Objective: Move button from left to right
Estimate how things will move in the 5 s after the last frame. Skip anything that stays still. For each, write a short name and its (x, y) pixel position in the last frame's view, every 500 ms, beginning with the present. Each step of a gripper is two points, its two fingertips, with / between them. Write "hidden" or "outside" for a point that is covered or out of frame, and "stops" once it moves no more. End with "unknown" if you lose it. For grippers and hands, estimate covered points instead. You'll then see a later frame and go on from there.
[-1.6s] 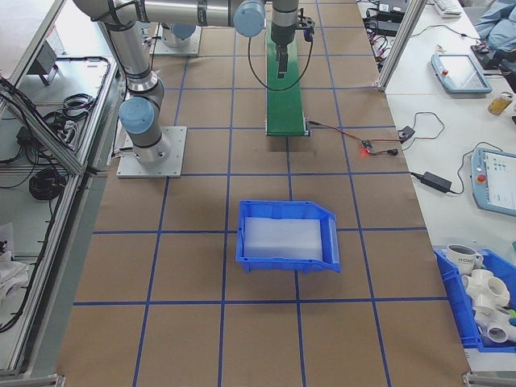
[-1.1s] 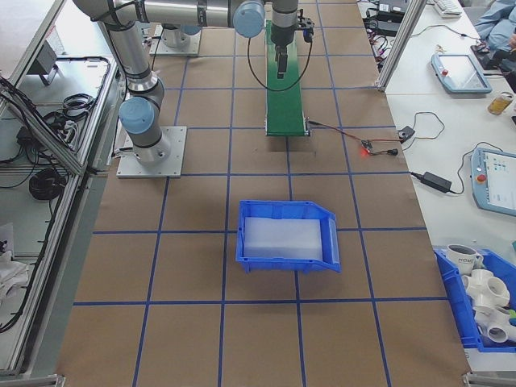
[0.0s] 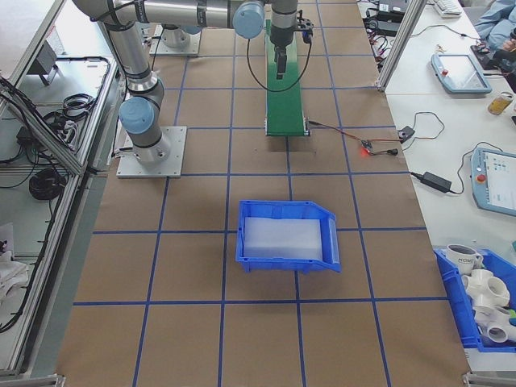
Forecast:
robot's left gripper: outside outside outside outside outside outside (291, 3)/(291, 3) (290, 12)/(290, 12) (284, 16)/(284, 18) (283, 11)/(283, 20) (284, 6)/(285, 16)

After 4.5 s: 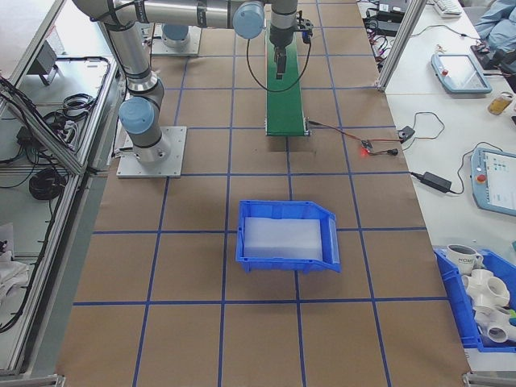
robot's left gripper: (283, 11)/(283, 20) (284, 7)/(285, 17) outside/(280, 7) outside/(278, 3) outside/(278, 0) stops
robot's right gripper: (277, 63)/(279, 79) (277, 63)/(279, 79) (278, 63)/(279, 79) (278, 63)/(279, 79) (280, 64)/(281, 80) (282, 66)/(283, 82) (284, 71)/(285, 88) (290, 81)/(291, 99) (291, 79)/(292, 97) stops

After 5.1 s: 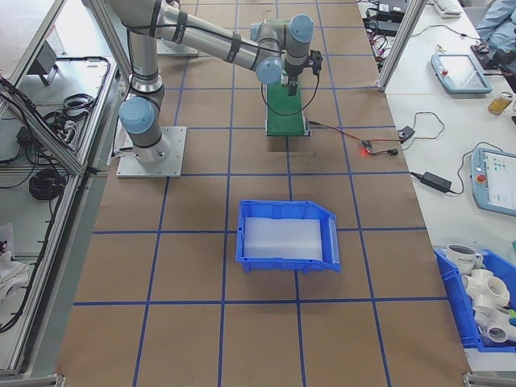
green push button: (285, 79) (285, 86) (286, 92) (286, 99) (290, 108) (301, 123) (298, 161) (291, 206) (284, 234) (282, 240) (283, 240)
robot's right gripper: (291, 76)/(291, 95) (291, 74)/(291, 93) (291, 79)/(291, 96) (288, 101)/(288, 101) (290, 106)/(290, 106) (306, 117)/(306, 117) (303, 155)/(303, 155) (292, 213)/(292, 213) (281, 235)/(289, 239) (271, 232)/(295, 244) (278, 217)/(300, 233)

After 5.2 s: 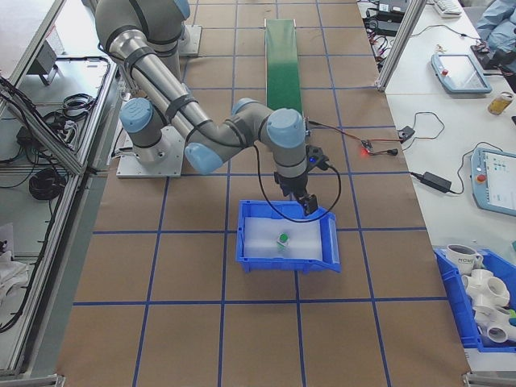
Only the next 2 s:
robot's right gripper: (287, 195)/(307, 213) (295, 136)/(306, 155) (289, 89)/(296, 107) (280, 64)/(281, 82) (276, 54)/(275, 70)

